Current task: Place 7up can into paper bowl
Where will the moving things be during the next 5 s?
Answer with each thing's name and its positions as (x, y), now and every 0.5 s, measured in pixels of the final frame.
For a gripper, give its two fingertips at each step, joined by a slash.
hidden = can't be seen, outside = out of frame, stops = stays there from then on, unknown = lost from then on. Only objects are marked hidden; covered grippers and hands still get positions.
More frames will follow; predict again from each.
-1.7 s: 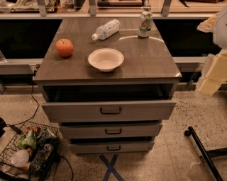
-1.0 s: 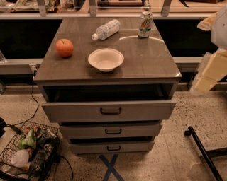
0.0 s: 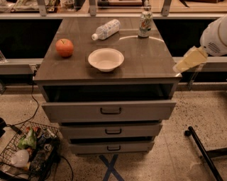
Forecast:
robot gripper: (175, 70)/(206, 30) (171, 61)/(204, 33) (168, 53)/(201, 35) (165, 51)/(198, 34) (159, 43)/(190, 30) (152, 37)/(182, 28) (147, 34)/(175, 27) (143, 32)/(168, 25) (137, 31)/(161, 23) (133, 29)/(156, 21) (132, 27)/(153, 19)

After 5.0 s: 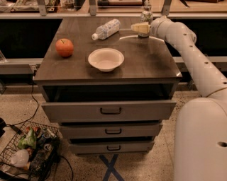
7up can: (145, 24) (145, 24) (145, 24) (145, 24) (146, 21) (150, 16) (154, 12) (156, 10) (154, 13) (148, 18) (139, 24)
robot gripper: (132, 27)/(153, 19) (136, 23)/(148, 17) (138, 21)/(146, 17) (138, 21)/(146, 17) (139, 19)/(148, 14) (142, 14)/(151, 9) (146, 9)/(156, 5) (148, 7)/(159, 2) (145, 8)/(157, 4) (139, 14)/(152, 8) (131, 20)/(144, 13)

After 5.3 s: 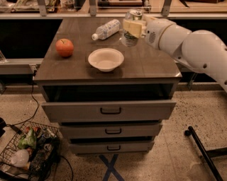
7up can: (132, 28) (126, 35) (117, 40) (111, 42) (108, 42) (111, 43) (112, 45) (111, 45) (112, 48) (111, 51) (110, 51)
robot gripper: (124, 24)/(137, 17) (118, 32)/(132, 24) (109, 39)/(123, 28) (103, 41)/(117, 29) (100, 43)/(113, 30) (102, 44)/(115, 31) (104, 45)/(117, 32) (103, 45)/(116, 33) (103, 47)/(116, 36) (104, 50)/(116, 39) (103, 50)/(115, 39)

